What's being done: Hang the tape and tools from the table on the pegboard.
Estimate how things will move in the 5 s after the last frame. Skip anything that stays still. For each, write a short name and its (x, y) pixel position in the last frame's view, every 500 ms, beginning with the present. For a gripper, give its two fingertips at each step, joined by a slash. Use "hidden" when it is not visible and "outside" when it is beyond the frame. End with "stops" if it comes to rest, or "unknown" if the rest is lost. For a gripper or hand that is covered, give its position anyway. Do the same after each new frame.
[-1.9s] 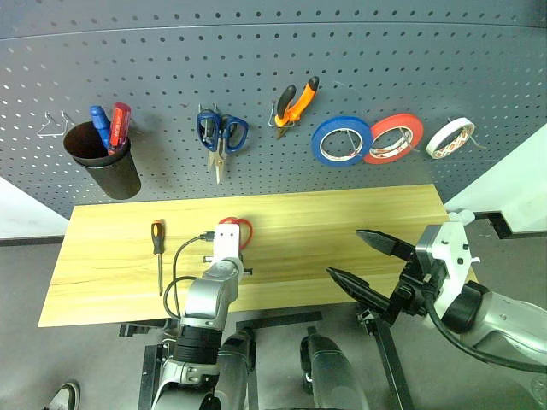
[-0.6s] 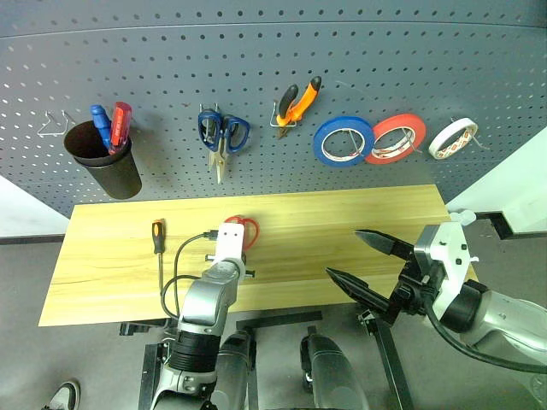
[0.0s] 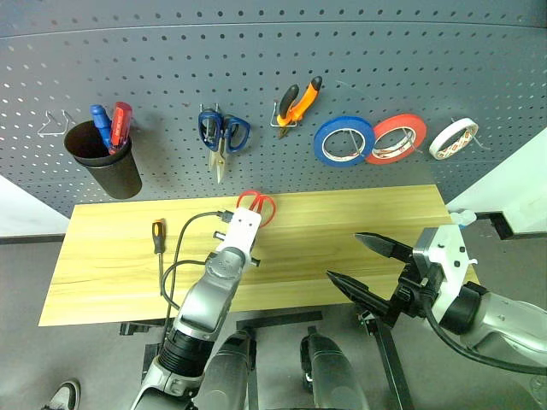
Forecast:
red-handled scissors: (252, 217) (256, 209) (251, 208) (252, 184) (230, 167) (208, 150) (211, 149) (213, 158) (209, 160) (213, 159) (218, 154)
left gripper: (238, 237)/(246, 239) (238, 227)/(245, 231) (236, 218)/(244, 224) (233, 202)/(242, 208) (211, 190)/(221, 196) (189, 178)/(200, 184) (192, 177)/(205, 182) (194, 185)/(207, 189) (193, 186)/(204, 190) (196, 181)/(207, 188) (186, 184)/(217, 199)
right gripper: (326, 272)/(354, 234) (348, 264)/(376, 225) (351, 266)/(379, 227) (362, 265)/(389, 226) (364, 263)/(391, 226) (367, 261)/(394, 225) (366, 261)/(393, 225) (369, 258)/(395, 222) (370, 259)/(396, 223) (373, 257)/(401, 222) (373, 256)/(402, 220)

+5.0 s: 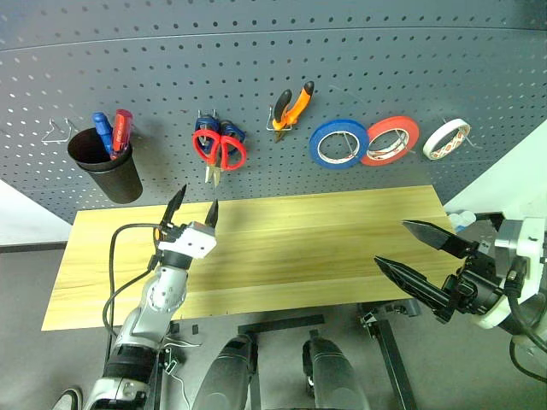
left gripper: (186, 184)/(217, 199) (154, 231)/(184, 241) (130, 238)/(166, 234) (123, 238)/(162, 232) (126, 240)/(162, 231) (131, 242)/(162, 233) (134, 243)/(164, 236) (134, 245)/(164, 238) (128, 255)/(162, 250) (127, 257)/(162, 252) (131, 253)/(162, 248)
right gripper: (373, 256)/(402, 220) (373, 257)/(402, 220) (363, 271)/(387, 231) (322, 272)/(345, 235) (294, 265)/(318, 226) (279, 264)/(303, 229) (279, 268)/(303, 232) (287, 271)/(311, 237) (300, 274)/(324, 241) (306, 284)/(328, 246) (310, 297)/(332, 260)

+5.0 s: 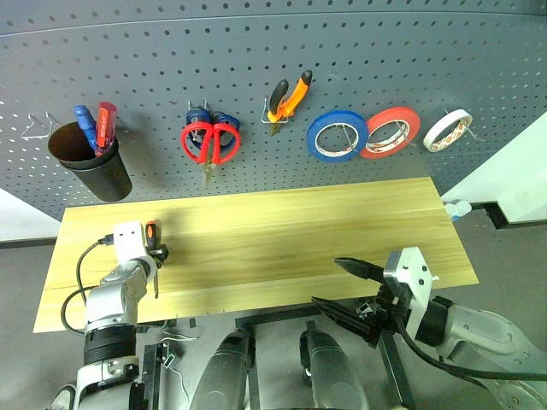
red-handled scissors: (209, 149) (207, 147) (205, 145) (204, 145) (207, 145) (209, 145) (216, 152) (225, 160) (229, 163) stops
black and orange screwdriver: (153, 249) (150, 248) (150, 246) (150, 246) (158, 240) (172, 231) (191, 237) (208, 237) (222, 187) (197, 97) (149, 62)
left gripper: (131, 253)/(162, 248) (132, 250)/(163, 244) (132, 250)/(162, 244) (143, 249)/(155, 247) (153, 243)/(162, 242) (167, 233)/(176, 233) (187, 235)/(197, 237) (204, 232)/(215, 236) (215, 186)/(228, 191) (185, 100)/(204, 107) (136, 67)/(159, 73)
right gripper: (310, 297)/(332, 260) (312, 302)/(334, 263) (316, 302)/(339, 265) (318, 302)/(340, 265) (315, 294)/(338, 258) (313, 281)/(333, 245) (310, 269)/(332, 234) (309, 259)/(332, 226) (313, 257)/(335, 224) (316, 254)/(337, 222) (324, 225)/(347, 190)

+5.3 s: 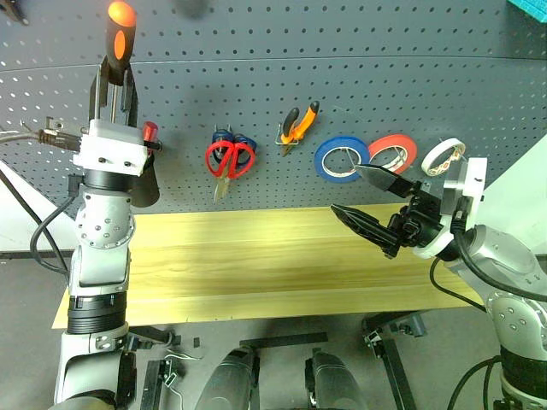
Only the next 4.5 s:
red-handled scissors: (229, 165) (229, 165) (228, 165) (220, 164) (214, 162) (214, 161) (214, 161) (214, 161) (227, 171) (235, 182)
black and orange screwdriver: (119, 51) (102, 71) (98, 80) (103, 102) (105, 135) (101, 159) (105, 158) (115, 154) (141, 160) (159, 169)
left gripper: (106, 56)/(130, 62) (89, 77)/(113, 82) (86, 88)/(109, 92) (93, 110)/(114, 113) (77, 124)/(118, 126) (42, 115)/(115, 119) (62, 109)/(135, 114) (123, 117)/(190, 127) (200, 157)/(247, 178) (234, 220)/(262, 244)
right gripper: (330, 204)/(354, 166) (344, 191)/(368, 150) (356, 187)/(378, 144) (359, 193)/(382, 151) (360, 199)/(384, 159) (362, 202)/(385, 163) (362, 203)/(384, 165) (359, 204)/(384, 166) (353, 212)/(380, 178) (344, 243)/(376, 223)

